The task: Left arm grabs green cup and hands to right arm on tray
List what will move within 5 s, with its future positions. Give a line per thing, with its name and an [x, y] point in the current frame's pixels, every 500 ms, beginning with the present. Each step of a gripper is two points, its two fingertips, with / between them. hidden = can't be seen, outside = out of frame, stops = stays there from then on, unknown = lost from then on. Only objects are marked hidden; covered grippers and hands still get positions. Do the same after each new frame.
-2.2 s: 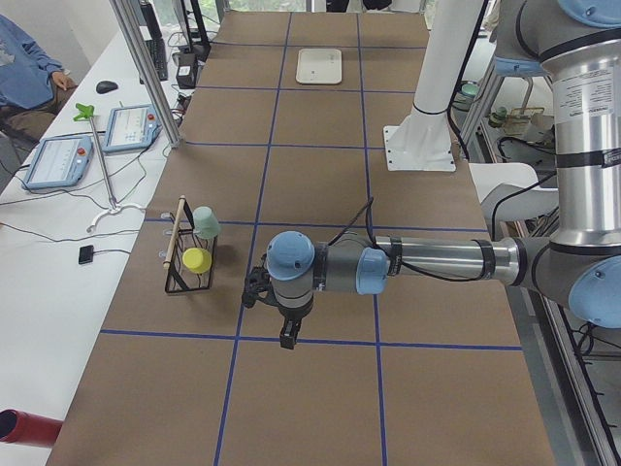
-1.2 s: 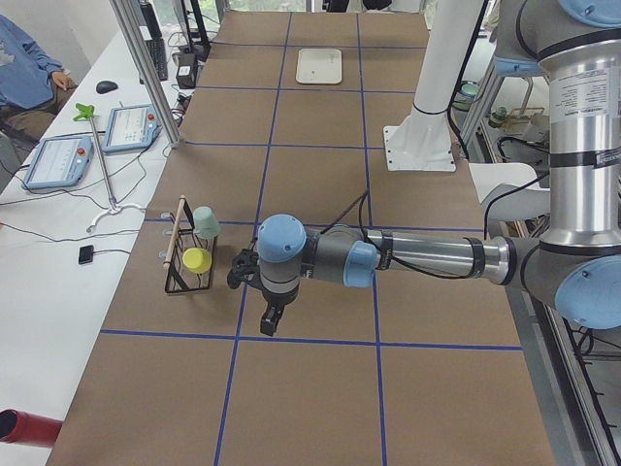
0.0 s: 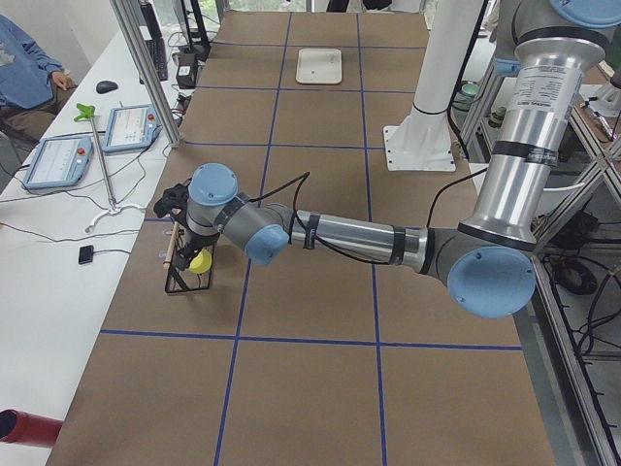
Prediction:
pale green cup: hidden hidden [206, 222] [206, 222] [206, 222] [206, 222] [206, 222] [207, 208] [208, 195] [222, 163] [243, 119]
robot's left gripper: [186, 263]/[209, 239] [202, 214]/[220, 192] [198, 216]/[213, 195] [197, 224]/[212, 204] [194, 226]/[208, 207] [195, 224]/[207, 208] [196, 221]/[206, 208] [191, 213]/[201, 200] [196, 192]/[207, 177] [214, 154]/[221, 138] [233, 120]/[237, 102]
robot's right gripper: [287, 2]/outside [282, 18]/[279, 13] [280, 25]/[278, 20] [281, 25]/[278, 20] [281, 26]/[278, 20] [281, 26]/[278, 20] [281, 26]/[278, 20] [281, 25]/[278, 20] [281, 25]/[278, 20] [279, 27]/[276, 23] [279, 22]/[276, 25]

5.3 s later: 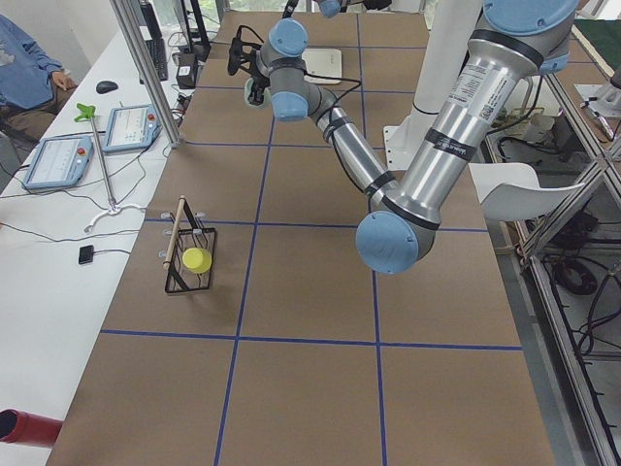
robot's left gripper: [251, 99]/[254, 79] [278, 63]/[280, 42] [295, 40]/[297, 18] [307, 35]/[309, 12] [317, 33]/[319, 11] [320, 35]/[321, 13] [323, 36]/[323, 14] [324, 36]/[325, 14] [325, 34]/[326, 12] [325, 34]/[326, 12] [324, 36]/[326, 4]
robot's right gripper: [285, 18]/[281, 26] [304, 12]/[297, 30] [322, 2]/[314, 29] outside/[323, 25] outside/[324, 24] outside/[323, 23] outside/[321, 21] outside/[320, 18] outside/[321, 18] outside/[322, 15] [323, 6]/[323, 8]

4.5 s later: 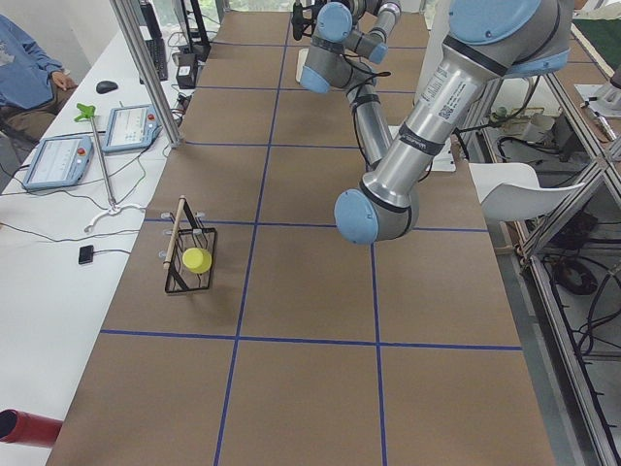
pale green cup: hidden hidden hidden hidden [279, 50] [276, 42] [279, 34] [292, 26] [304, 20] [309, 25] [314, 29]
robot's left gripper: [325, 34]/[326, 12] [324, 35]/[326, 5] [319, 37]/[322, 4] [311, 46]/[314, 15] [300, 72]/[302, 43] [291, 101]/[294, 76] [276, 137]/[282, 117] [266, 182]/[278, 165] [262, 228]/[276, 209] [279, 271]/[290, 247] [296, 330]/[304, 297]
robot's right gripper: outside/[322, 16] [323, 6]/[323, 8] [321, 7]/[320, 9] [298, 23]/[298, 24] [276, 40]/[276, 41] [269, 34]/[269, 34] [277, 34]/[277, 33] [290, 28]/[290, 28] [306, 24]/[306, 24] [314, 26]/[314, 25] [316, 31]/[316, 30]

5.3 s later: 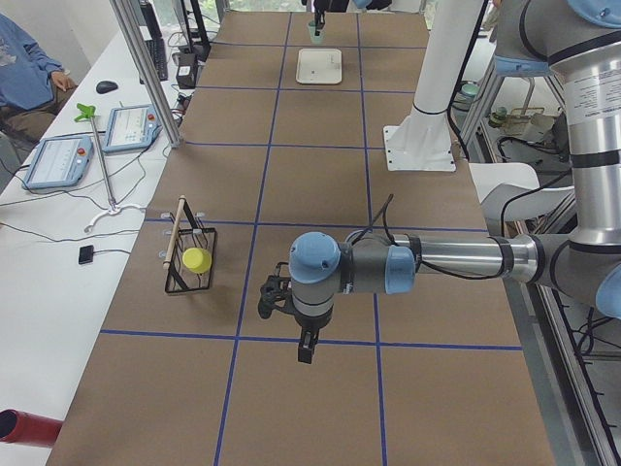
pale green cup: [316, 32] [317, 45] [316, 55] [312, 60] stops
robot's right gripper: [316, 36]/[316, 36] [317, 50]/[317, 50] [316, 62]/[315, 61] [312, 67]/[311, 63] [308, 54]/[306, 44] [306, 32]/[302, 21] [316, 10]/outside [328, 7]/outside stops

